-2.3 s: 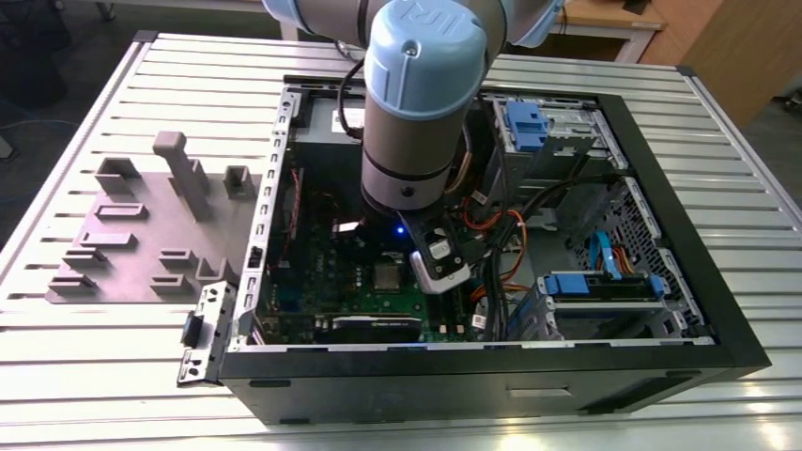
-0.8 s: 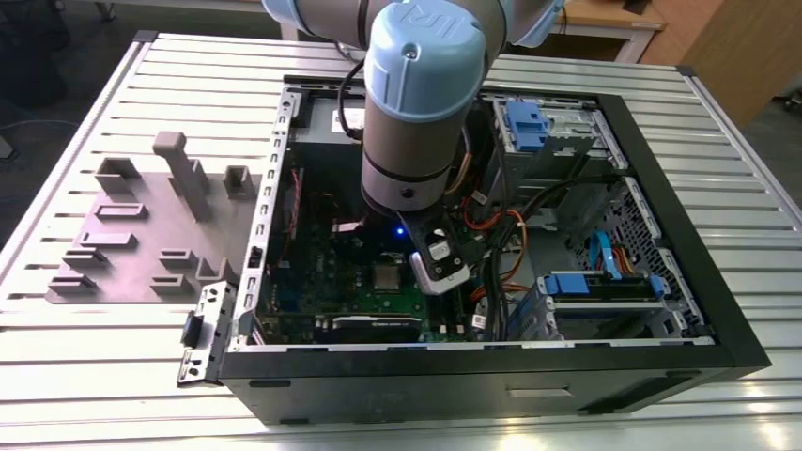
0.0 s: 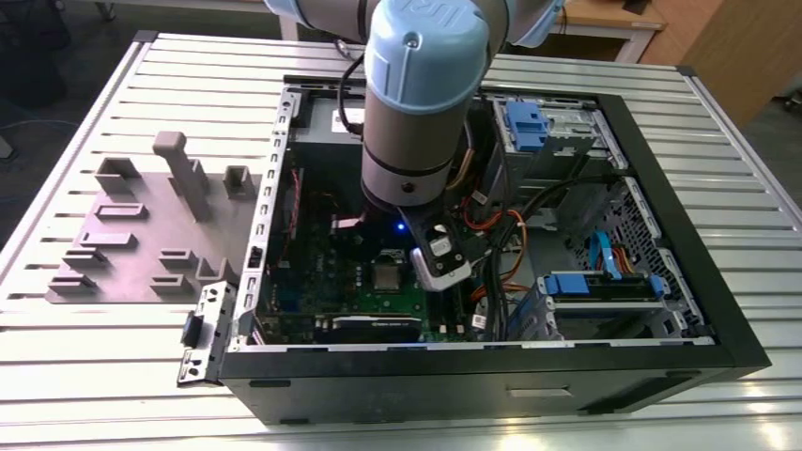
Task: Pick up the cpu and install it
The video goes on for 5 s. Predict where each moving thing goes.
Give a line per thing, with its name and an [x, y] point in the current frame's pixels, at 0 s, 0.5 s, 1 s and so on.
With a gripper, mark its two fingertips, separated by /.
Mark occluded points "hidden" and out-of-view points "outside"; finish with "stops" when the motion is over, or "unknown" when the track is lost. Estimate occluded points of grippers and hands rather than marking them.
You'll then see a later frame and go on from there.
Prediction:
gripper: [411, 277]/[375, 276] [410, 274]/[376, 273] [402, 274]/[384, 274] [395, 274]/[391, 274] stops

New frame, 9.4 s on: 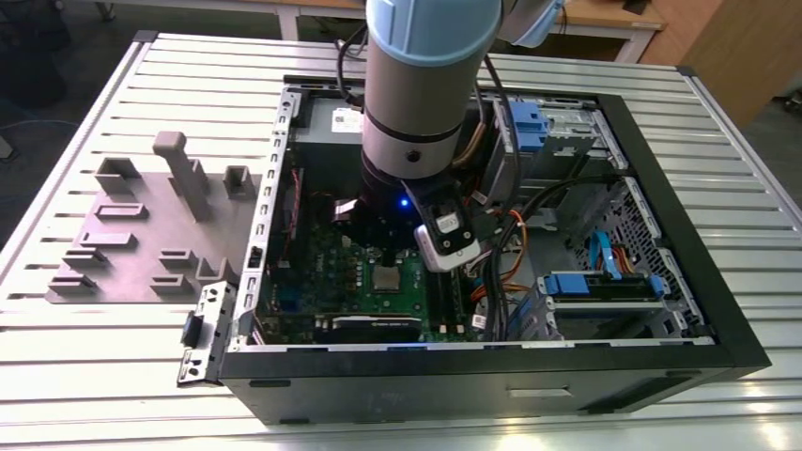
gripper: [394, 263]/[393, 263] [394, 263]/[393, 263] [394, 263]/[393, 262] [394, 262]/[393, 262] [394, 258]/[394, 258] [395, 254]/[394, 254] [395, 251]/[394, 251] [395, 248]/[395, 248] [395, 244]/[395, 244] stops

